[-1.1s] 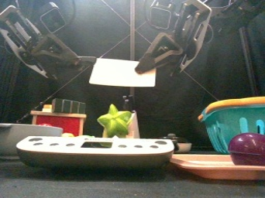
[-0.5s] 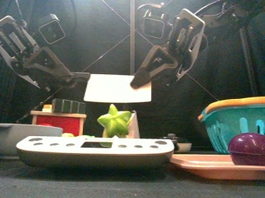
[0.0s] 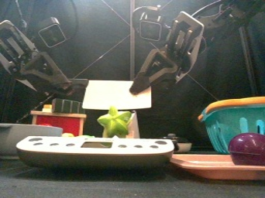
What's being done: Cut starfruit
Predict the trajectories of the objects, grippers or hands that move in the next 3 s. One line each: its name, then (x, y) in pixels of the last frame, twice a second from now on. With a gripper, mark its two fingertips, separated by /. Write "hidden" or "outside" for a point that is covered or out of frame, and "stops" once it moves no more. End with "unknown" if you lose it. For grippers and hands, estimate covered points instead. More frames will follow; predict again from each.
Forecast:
toy cleaver with white blade and dark handle: (113, 94) (112, 100) (112, 105) (113, 108) (113, 111) (113, 113) (113, 113)
green toy starfruit half: (115, 122) (114, 122) (114, 123) (114, 123) (115, 124) (110, 128) (113, 145)
left gripper: (70, 88)/(73, 92) (69, 94)/(73, 97) (68, 100)/(72, 101) (67, 104)/(71, 105) (66, 110)/(70, 110) stops
right gripper: (132, 92)/(135, 91) (132, 99)/(135, 97) (132, 104)/(135, 102) (131, 106)/(135, 104) (131, 107)/(135, 106) (132, 111)/(135, 109) (133, 111)/(136, 109)

